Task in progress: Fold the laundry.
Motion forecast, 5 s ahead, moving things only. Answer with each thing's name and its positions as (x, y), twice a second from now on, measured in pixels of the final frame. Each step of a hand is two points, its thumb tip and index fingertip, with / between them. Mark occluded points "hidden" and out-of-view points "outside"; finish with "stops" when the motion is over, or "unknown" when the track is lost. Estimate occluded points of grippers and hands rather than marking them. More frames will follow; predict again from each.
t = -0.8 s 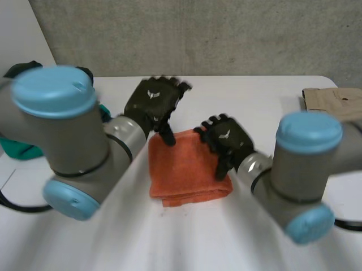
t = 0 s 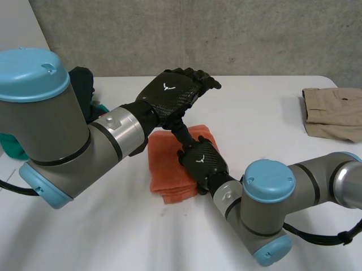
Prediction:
orange towel: (183, 164) (208, 111) (346, 81) (350, 105) stops
dark shorts: (55, 98) (55, 98) (55, 98) (55, 98) (55, 98) (58, 96) (71, 84) (184, 184) stops
left robot hand: (191, 146)/(220, 87) (182, 133)/(212, 76) (184, 133)/(215, 75) (192, 138)/(224, 79) (130, 111)/(153, 58) (47, 69)/(55, 30) (76, 58)/(82, 43) (243, 151)/(254, 145) (131, 139)/(138, 94) (102, 204)/(110, 169) (101, 202)/(107, 187)
right robot hand: (199, 189)/(180, 157) (226, 107)/(212, 86) (357, 88)/(352, 68) outside outside (284, 119)/(264, 61) (278, 154)/(258, 100) (298, 146)/(281, 90) (262, 138)/(236, 86) (184, 138)/(153, 102) (178, 145)/(159, 125)

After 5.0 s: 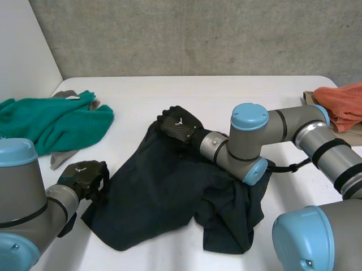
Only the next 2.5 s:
dark shorts: (184, 186) (194, 169) (201, 189) (221, 65) (210, 135) (212, 145)
left robot hand: (101, 202)/(107, 187) (102, 182)/(107, 130) (136, 177)/(143, 165) outside (148, 148)/(158, 128) (148, 146)/(158, 125)
right robot hand: (178, 145)/(159, 125) (196, 88)/(184, 72) (235, 138)/(223, 123) outside (253, 142)/(242, 121) (278, 182)/(264, 152)

